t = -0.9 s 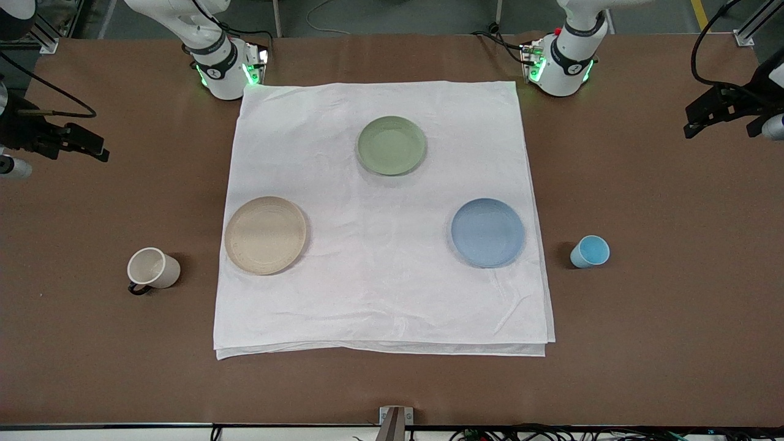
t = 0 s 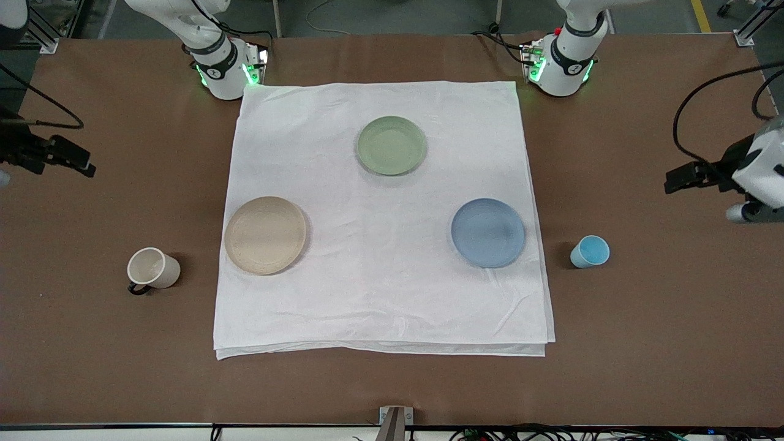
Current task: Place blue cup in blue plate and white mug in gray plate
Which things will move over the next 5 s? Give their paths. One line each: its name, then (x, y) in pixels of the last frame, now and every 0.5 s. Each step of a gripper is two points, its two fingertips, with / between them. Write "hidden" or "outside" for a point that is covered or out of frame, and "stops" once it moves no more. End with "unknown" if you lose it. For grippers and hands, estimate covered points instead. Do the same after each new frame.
white mug with black handle: (153, 269) (153, 269) (153, 269) (155, 268) (167, 259) (178, 250) (232, 236) (254, 226) stops
blue cup: (589, 251) (589, 251) (589, 251) (588, 252) (581, 254) (575, 256) (546, 249) (503, 236) (495, 237) stops
robot's left gripper: (667, 190)/(716, 189) (618, 242)/(657, 240) (607, 253)/(634, 251) (598, 253)/(624, 251) (596, 248)/(609, 248) (593, 253)/(594, 253) (559, 248)/(560, 248) (509, 232)/(511, 232) (501, 231)/(511, 229) (512, 239)/(548, 232) (593, 235)/(641, 227)
robot's right gripper: (45, 172)/(92, 174) (76, 245)/(114, 252) (104, 271)/(133, 285) (123, 279)/(149, 293) (136, 285)/(145, 290) (145, 276)/(151, 278) (220, 254)/(226, 257) (250, 246)/(256, 248) (238, 244)/(260, 251) (154, 232)/(194, 236) (61, 195)/(107, 198)

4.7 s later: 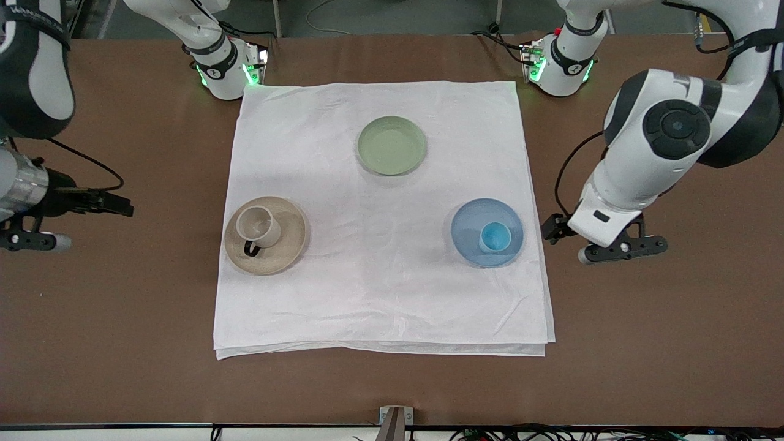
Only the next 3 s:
robot's left gripper: (552, 240)/(596, 234) (629, 215)/(682, 207) (676, 166)/(733, 162) (682, 144)/(739, 142) stops
robot's right gripper: (88, 209)/(131, 212) (41, 190)/(89, 195) (51, 177)/(99, 180) (49, 147)/(96, 150) (42, 141)/(91, 143) stops

